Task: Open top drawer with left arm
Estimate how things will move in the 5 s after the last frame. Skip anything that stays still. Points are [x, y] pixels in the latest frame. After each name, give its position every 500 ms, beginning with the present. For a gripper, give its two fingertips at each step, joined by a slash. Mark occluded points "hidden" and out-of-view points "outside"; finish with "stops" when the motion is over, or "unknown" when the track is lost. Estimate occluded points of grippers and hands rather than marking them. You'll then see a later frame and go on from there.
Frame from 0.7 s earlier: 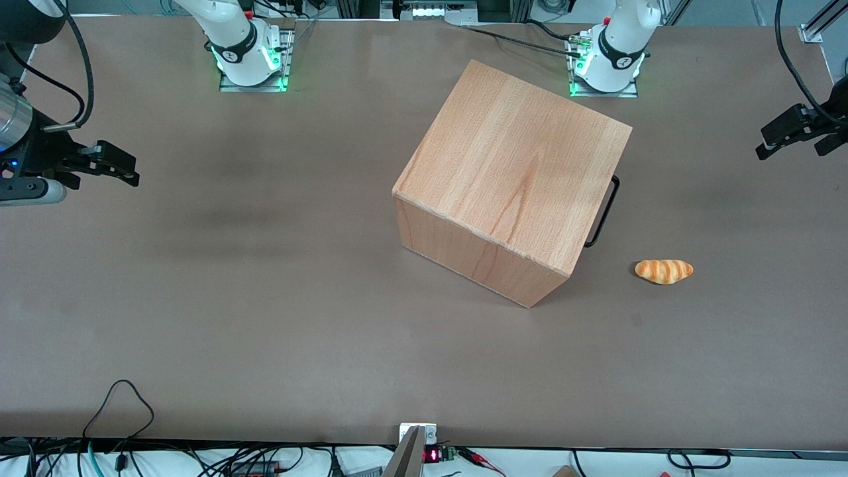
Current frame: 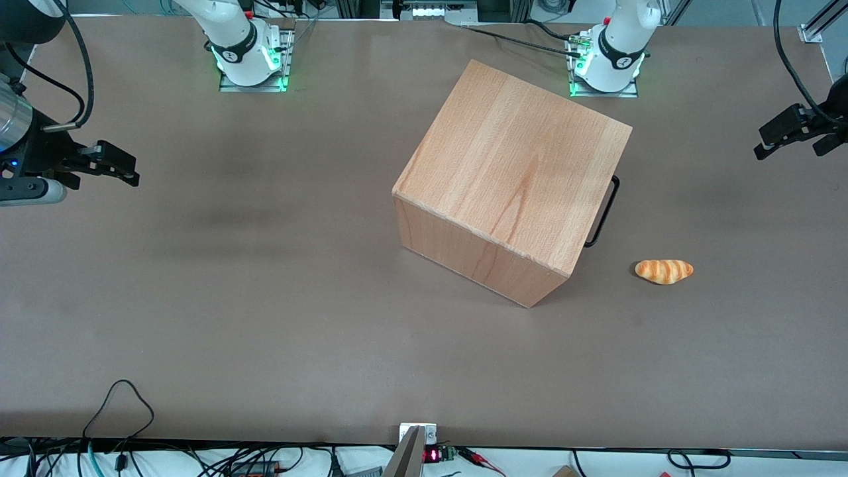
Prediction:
wooden top drawer with black handle: [523, 184] [523, 184] [523, 184] [523, 184] [523, 184] [523, 184] [523, 184] [523, 184] [523, 184] [557, 199] [596, 217]
right gripper: [757, 155]/[762, 140] [729, 173]/[734, 161] [685, 185]/[687, 173] [644, 197]/[644, 185] [624, 209]/[625, 197] [612, 211]/[614, 199] [605, 209]/[608, 197] [601, 213]/[605, 201] [598, 217]/[603, 207] [632, 231]/[636, 221] [671, 247]/[675, 237]

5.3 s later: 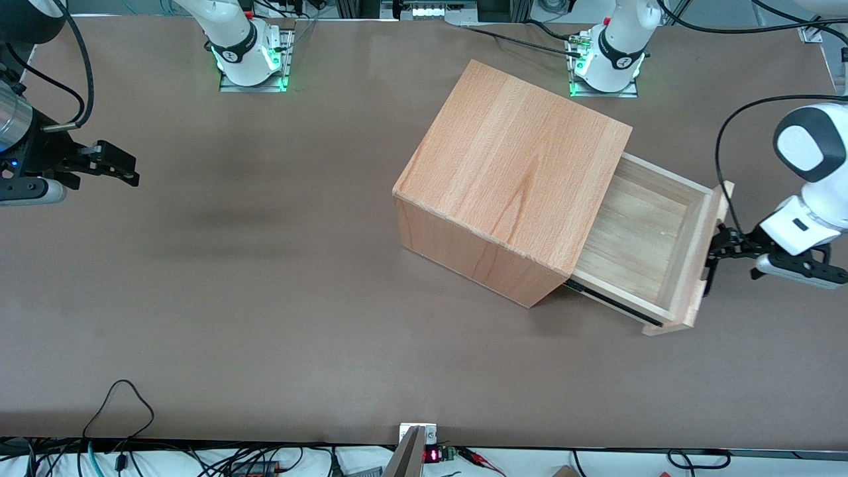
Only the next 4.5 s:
wooden top drawer with black handle: [628, 231] [653, 242] stops
right gripper: [709, 256]/[713, 244] [733, 258]/[737, 246] [750, 248]/[754, 235] [779, 223]/[786, 209] [789, 178]/[798, 162] [769, 148]/[777, 133] [758, 140]/[767, 126] stops

